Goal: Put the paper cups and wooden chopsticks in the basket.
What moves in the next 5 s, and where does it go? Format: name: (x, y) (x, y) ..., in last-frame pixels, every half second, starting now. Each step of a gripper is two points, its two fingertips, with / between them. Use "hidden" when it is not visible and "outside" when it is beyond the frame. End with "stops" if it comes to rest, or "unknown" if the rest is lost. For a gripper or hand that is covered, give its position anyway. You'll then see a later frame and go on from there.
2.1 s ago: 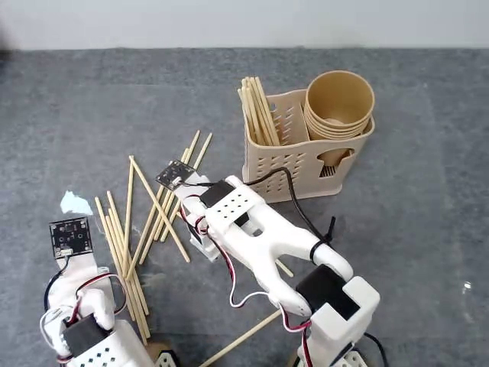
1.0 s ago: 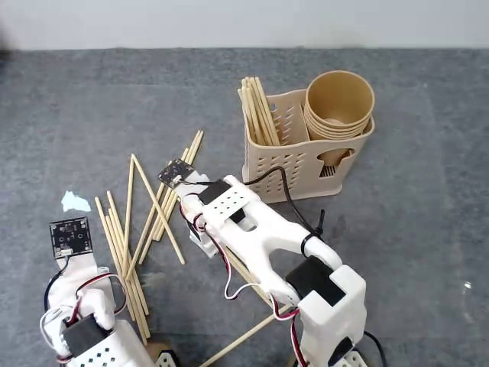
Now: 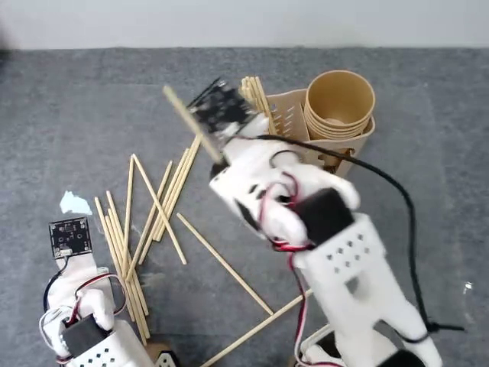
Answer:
wooden chopstick: (214, 151) (250, 73) (263, 77) (259, 119) stops
wooden chopstick: (225, 264) (225, 264) (225, 264) (225, 264) (225, 264) (225, 264) (225, 264) (224, 262) (222, 260) (222, 260) (219, 251)
right gripper: (216, 164)/(225, 158) (245, 78)/(256, 73) (263, 81)/(277, 77) (273, 114)/(305, 107) (280, 175)/(310, 169) (287, 236)/(315, 231) (291, 279)/(317, 274) (289, 291)/(314, 286) (276, 289)/(298, 282) (242, 278)/(261, 264) (222, 263)/(238, 248)

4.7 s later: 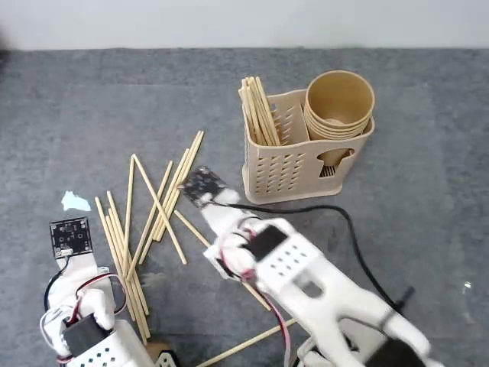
wooden chopstick: (222, 260) (216, 245) (210, 230) (203, 215) (235, 96) (273, 47) (269, 81) (258, 120) stops
right gripper: (228, 274)/(246, 257) (219, 255)/(233, 242) (209, 237)/(220, 227) (200, 219)/(207, 213) (224, 80)/(235, 74) (266, 35)/(276, 32) (271, 55)/(288, 50) (272, 93)/(297, 83) (274, 143)/(291, 135) (276, 194)/(285, 187) (277, 216)/(282, 210)

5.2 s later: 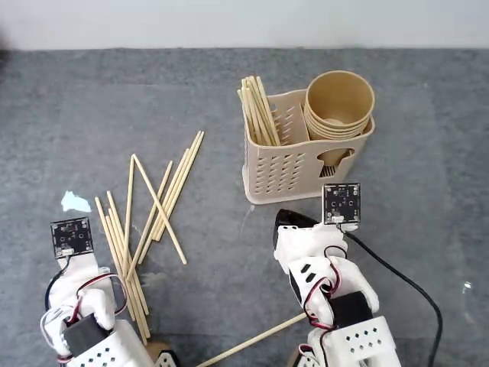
wooden chopstick: (160, 209) (160, 209) (160, 209) (160, 209) (160, 209) (160, 209) (138, 209) (121, 199) (133, 209) stops
wooden chopstick: (150, 220) (150, 220) (150, 220) (150, 220) (150, 220) (149, 220) (138, 218) (139, 216) stops
left gripper: (86, 284)/(96, 283) (75, 278)/(84, 278) (89, 231)/(105, 235) (104, 184)/(126, 192) (122, 179)/(145, 187) (135, 187)/(159, 194) (142, 188)/(151, 191) (139, 176)/(147, 180) (138, 178)/(149, 184) (141, 185)/(157, 192) (145, 186)/(153, 191)
right gripper: (277, 216)/(282, 210) (277, 225)/(281, 219) stops

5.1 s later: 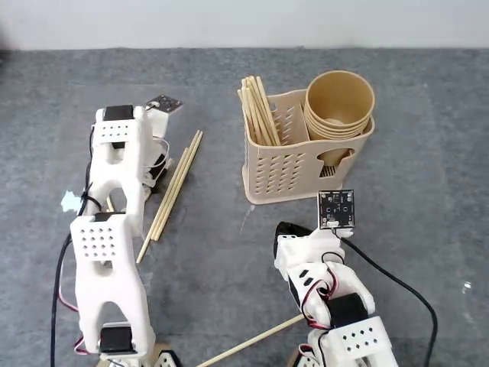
wooden chopstick: (134, 210) (127, 200) (130, 209) (130, 209) (131, 211) (131, 211) (128, 209) (133, 217) stops
wooden chopstick: (139, 213) (144, 214) (152, 216) (151, 216) (151, 217) (144, 215) (148, 216) (144, 193) (146, 145) (163, 116) (200, 31)
wooden chopstick: (162, 205) (162, 205) (162, 205) (162, 205) (163, 205) (165, 204) (166, 204) (167, 206) (171, 207) stops
wooden chopstick: (174, 184) (174, 184) (174, 184) (174, 184) (176, 185) (177, 185) (177, 186) (186, 189) (190, 190) stops
wooden chopstick: (179, 186) (179, 186) (179, 186) (179, 186) (183, 187) (183, 187) (183, 187) (190, 190) (195, 191) stops
left gripper: (145, 186)/(152, 190) (140, 177)/(147, 182) (145, 177)/(159, 184) (144, 190)/(163, 198) (148, 194)/(164, 202) (149, 193)/(159, 199) (146, 196)/(162, 204) (149, 184)/(156, 190) (141, 148)/(148, 153) (159, 109)/(168, 112) (194, 5)/(204, 5)

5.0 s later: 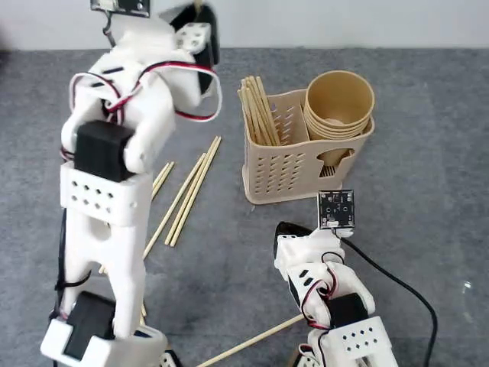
wooden chopstick: (134, 218) (134, 218) (134, 218) (134, 218) (134, 218) (134, 218) (134, 218) (134, 213) (132, 199) (141, 161) (174, 87)
wooden chopstick: (139, 218) (139, 218) (139, 218) (139, 218) (139, 218) (139, 218) (139, 218) (138, 213) (135, 201) (145, 163) (178, 89)
wooden chopstick: (200, 31) (249, 38) (253, 91) (256, 122) stops
left gripper: (194, 5)/(204, 5) (242, 17)/(253, 17) (225, 42)/(248, 43) (191, 81)/(221, 83) (131, 141)/(160, 147) (143, 171)/(170, 181) (135, 195)/(160, 206) (140, 197)/(159, 206) (141, 184)/(150, 190) (150, 145)/(160, 150) (172, 77)/(187, 80)

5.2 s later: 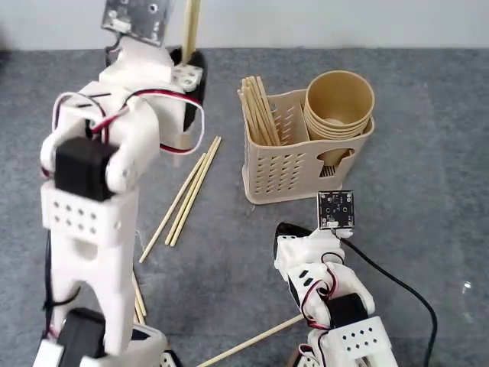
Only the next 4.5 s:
wooden chopstick: (187, 57) (223, 47) (253, 46) (258, 86) (262, 118) stops
wooden chopstick: (191, 59) (227, 48) (260, 51) (283, 105) (301, 148) stops
wooden chopstick: (109, 260) (109, 260) (109, 260) (109, 260) (109, 260) (109, 260) (109, 260) (108, 260) (102, 260) (93, 260)
wooden chopstick: (125, 254) (125, 254) (125, 254) (125, 254) (125, 254) (125, 254) (125, 254) (125, 254) (121, 254) (111, 255)
wooden chopstick: (128, 273) (128, 273) (128, 273) (128, 273) (128, 273) (128, 273) (128, 273) (128, 273) (120, 273) (100, 273)
wooden chopstick: (124, 281) (124, 281) (124, 281) (124, 281) (124, 281) (124, 281) (124, 281) (124, 281) (112, 283) (83, 287)
left gripper: (181, 50)/(198, 52) (216, 32)/(233, 33) (231, 24)/(249, 24) (163, 54)/(188, 53) (101, 99)/(131, 97) (80, 180)/(111, 177) (87, 218)/(117, 215) (95, 235)/(124, 233) (102, 233)/(126, 234) (112, 222)/(125, 226)

